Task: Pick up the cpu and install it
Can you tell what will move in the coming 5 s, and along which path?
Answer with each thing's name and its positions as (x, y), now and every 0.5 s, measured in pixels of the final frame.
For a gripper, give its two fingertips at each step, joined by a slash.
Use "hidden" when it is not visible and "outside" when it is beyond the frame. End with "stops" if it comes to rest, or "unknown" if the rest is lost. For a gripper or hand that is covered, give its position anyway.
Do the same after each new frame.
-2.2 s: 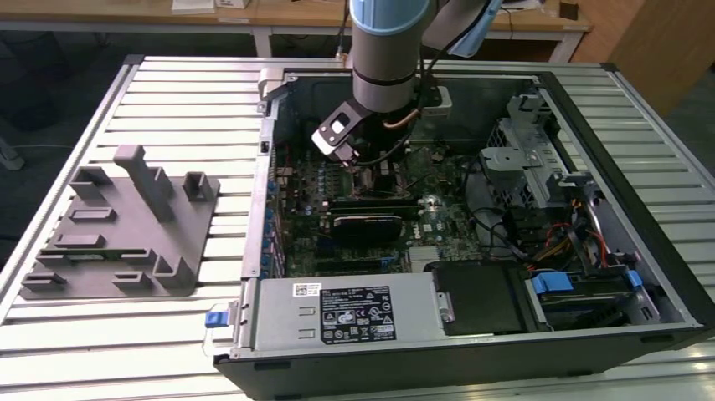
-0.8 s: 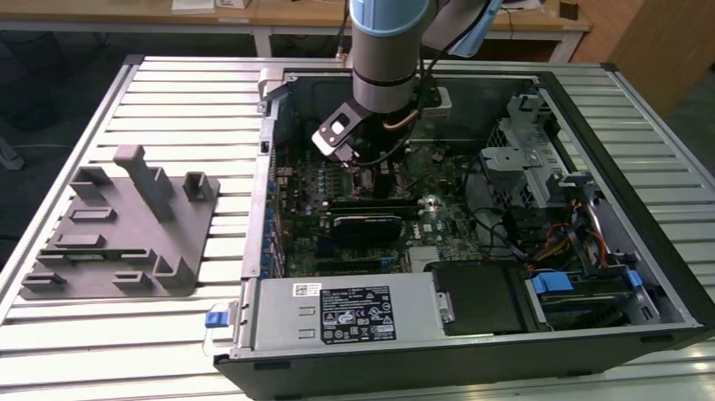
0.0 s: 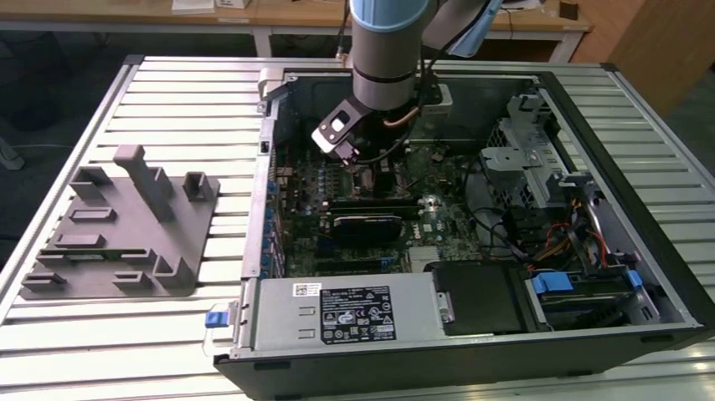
gripper: (378, 193)/(375, 166) (379, 190)/(376, 163) (379, 190)/(376, 163) (379, 189)/(376, 165) (378, 185)/(376, 170) (377, 180)/(377, 176) stops

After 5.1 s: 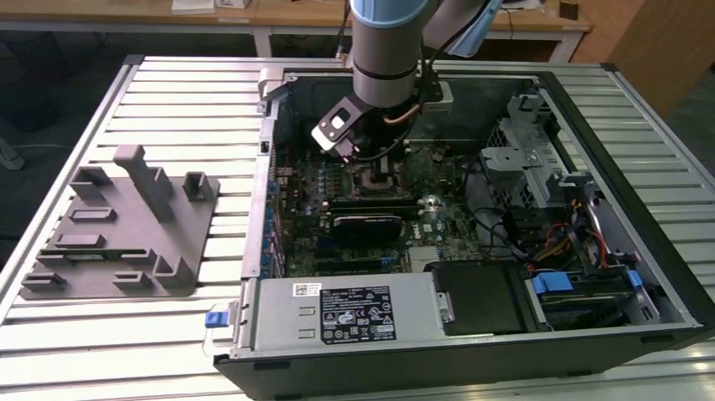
gripper: (377, 180)/(377, 179) (377, 180)/(377, 179) (377, 179)/(377, 179) (377, 177)/(377, 177) (378, 173)/(378, 173) (378, 168)/(378, 168) (379, 164)/(379, 163) stops

